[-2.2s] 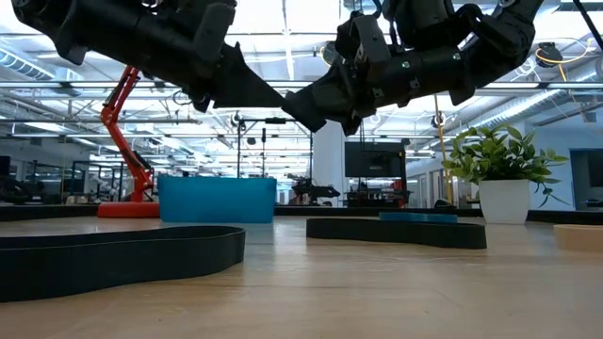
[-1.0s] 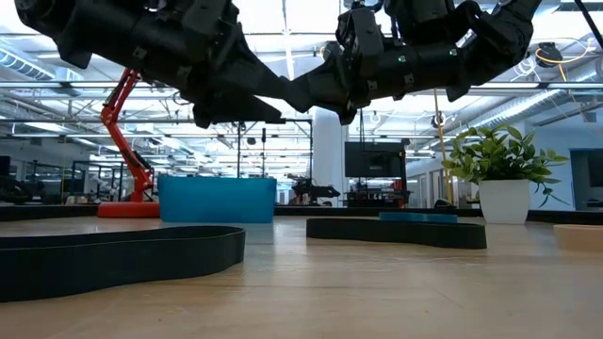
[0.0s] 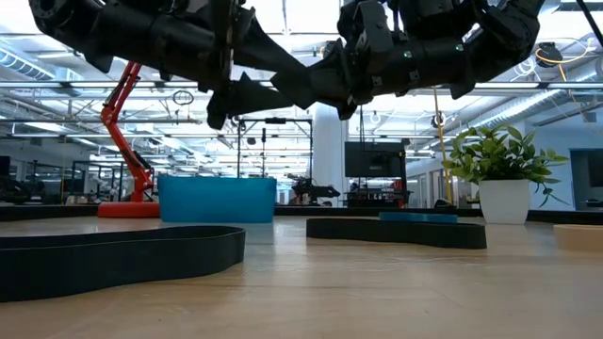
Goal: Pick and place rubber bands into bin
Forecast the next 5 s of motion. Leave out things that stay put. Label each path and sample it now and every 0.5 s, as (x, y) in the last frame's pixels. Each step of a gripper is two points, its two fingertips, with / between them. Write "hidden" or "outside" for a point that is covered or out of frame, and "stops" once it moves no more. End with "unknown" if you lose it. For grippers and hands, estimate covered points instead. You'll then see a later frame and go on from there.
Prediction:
small black rubber band: (293, 89) (295, 90) (296, 92) (293, 80) (292, 75) (293, 71) stops
robot's left gripper: (292, 100)/(302, 70) (300, 78)/(307, 40) (297, 91)/(301, 57) (294, 92)/(294, 76) (296, 88)/(297, 74) (300, 80)/(301, 66) (297, 91)/(299, 78) (298, 88)/(300, 74) (297, 95)/(302, 71) stops
robot's right gripper: (281, 89)/(281, 89) (281, 89)/(281, 89) (282, 93)/(282, 93) (279, 78)/(279, 78) (279, 73)/(279, 73) (279, 66)/(279, 66) (278, 63)/(278, 63) (278, 64)/(278, 64) (279, 68)/(279, 68) (278, 61)/(278, 61) (278, 58)/(278, 58)

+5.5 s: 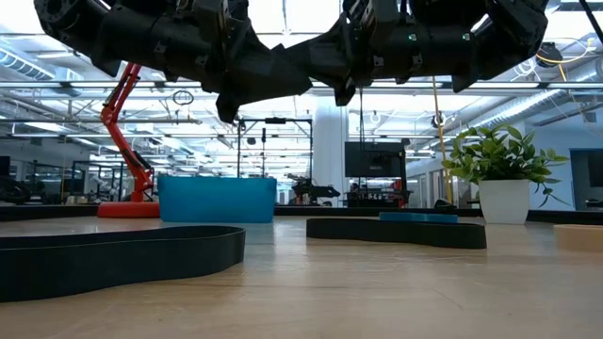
small black rubber band: (291, 69) (291, 71) (291, 73) (283, 81) (243, 110) (213, 162) (214, 171) hidden hidden hidden hidden
robot's left gripper: (299, 87)/(301, 77) (302, 73)/(302, 70) (301, 76)/(301, 75) (298, 86)/(299, 86) (252, 121)/(252, 121) (218, 172)/(218, 172) (214, 177)/(219, 176) (215, 176)/(220, 176) (214, 175)/(224, 175) (237, 124)/(246, 117) (221, 53)/(224, 37)
robot's right gripper: (278, 61)/(278, 61) (279, 66)/(279, 66) (278, 62)/(279, 71) (304, 70)/(303, 83) (351, 112)/(346, 119) (352, 129)/(349, 135) (353, 134)/(351, 139) (353, 135)/(351, 140) (354, 135)/(352, 141) (359, 146)/(358, 150) (409, 204)/(413, 203)

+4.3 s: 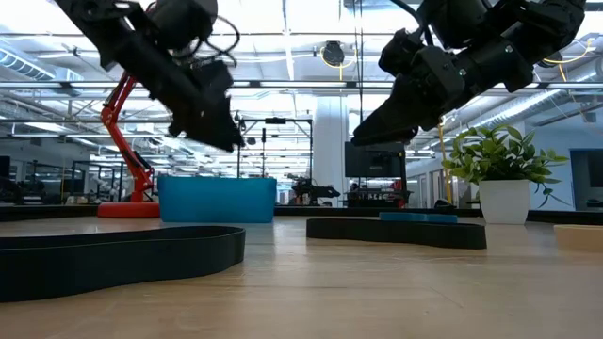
large blue rubber band: (418, 219) (418, 219) (418, 219) (419, 219) (420, 219) (421, 219) (405, 198) (362, 150) (312, 119) (287, 114) (292, 111)
robot's left gripper: (234, 150)/(244, 145) (226, 71)/(231, 58) (221, 53)/(223, 37) (220, 54)/(222, 39) (220, 56)/(222, 41) (219, 56)/(221, 42) (219, 58)/(220, 44) (219, 63)/(221, 47) (235, 81)/(240, 68) (260, 106)/(265, 97) (280, 116)/(286, 108)
robot's right gripper: (354, 135)/(352, 141) (385, 184)/(387, 185) (424, 213)/(425, 210) (425, 209)/(423, 204) (439, 204)/(437, 199) (455, 218)/(453, 214) (449, 214)/(449, 214) (360, 120)/(360, 120) (298, 71)/(298, 71) (280, 69)/(280, 69) (277, 62)/(277, 62)

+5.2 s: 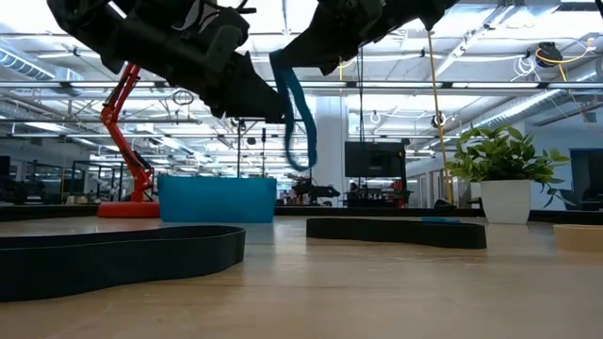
large blue rubber band: (296, 110) (295, 111) (295, 113) (285, 142) (258, 150) (232, 155) (230, 181) (229, 183) (230, 182) (234, 187) (237, 192)
robot's left gripper: (282, 113)/(286, 106) (286, 104)/(287, 103) (287, 102)/(287, 102) (285, 108)/(285, 107) (256, 103)/(256, 103) (225, 140)/(225, 140) (219, 181)/(220, 181) (220, 184)/(222, 185) (223, 179)/(227, 179) (223, 182)/(233, 180) (223, 182)/(233, 181)
robot's right gripper: (277, 62)/(277, 62) (277, 62)/(277, 62) (278, 62)/(277, 63) (314, 97)/(310, 104) (379, 153)/(375, 155) (398, 196)/(393, 194) (387, 193)/(385, 191) (387, 192)/(384, 191) (387, 188)/(385, 187) (400, 184)/(404, 176) (420, 193)/(431, 189)

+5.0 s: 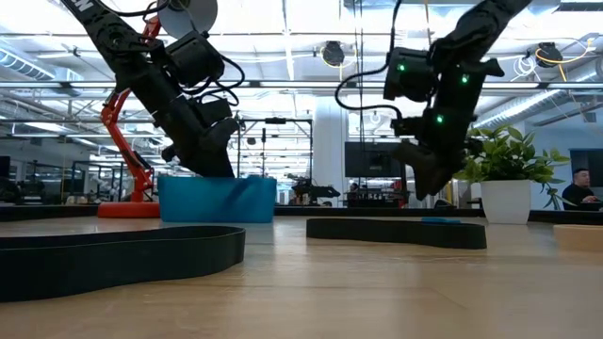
small blue rubber band: (441, 220) (441, 220) (439, 220) (401, 174) (363, 128) (334, 96) (318, 85) (305, 77) (306, 78) (307, 79) (304, 84)
robot's left gripper: (223, 182)/(233, 181) (223, 182)/(233, 181) (223, 182)/(233, 180) (223, 183)/(234, 181) (253, 162)/(261, 155) (287, 103)/(286, 87) (291, 92)/(290, 79) (293, 84)/(292, 70) (296, 69)/(294, 54) (295, 67)/(295, 66) (294, 71)/(294, 71)
robot's right gripper: (420, 193)/(431, 189) (436, 216)/(446, 212) (439, 220)/(442, 219) (413, 199)/(413, 199) (352, 120)/(352, 120) (338, 81)/(338, 81) (320, 55)/(320, 55) (308, 74)/(308, 74) stops

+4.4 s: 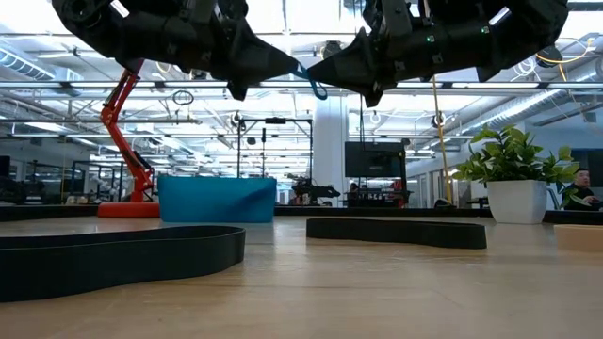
small blue rubber band: (307, 78) (305, 83) (294, 99) (252, 158) (226, 178) hidden hidden hidden hidden hidden hidden
large black rubber band: (397, 233) (397, 233) (397, 233) (397, 233) (397, 233) (397, 233) (397, 233) (397, 233) (397, 233) (393, 224) (376, 182)
robot's left gripper: (295, 66)/(295, 64) (295, 70)/(294, 70) (285, 97)/(285, 97) (247, 148)/(248, 148) (222, 173)/(223, 173) (213, 180)/(215, 180) (213, 180)/(215, 180) (218, 176)/(224, 177) stops
robot's right gripper: (308, 75)/(308, 75) (308, 74)/(308, 77) (308, 73)/(310, 84) (325, 97)/(320, 109) (344, 135)/(338, 145) (344, 135)/(338, 145) (344, 135)/(338, 145) (352, 145)/(345, 155) (362, 173)/(357, 178) (371, 233)/(366, 233) (353, 207)/(353, 207)

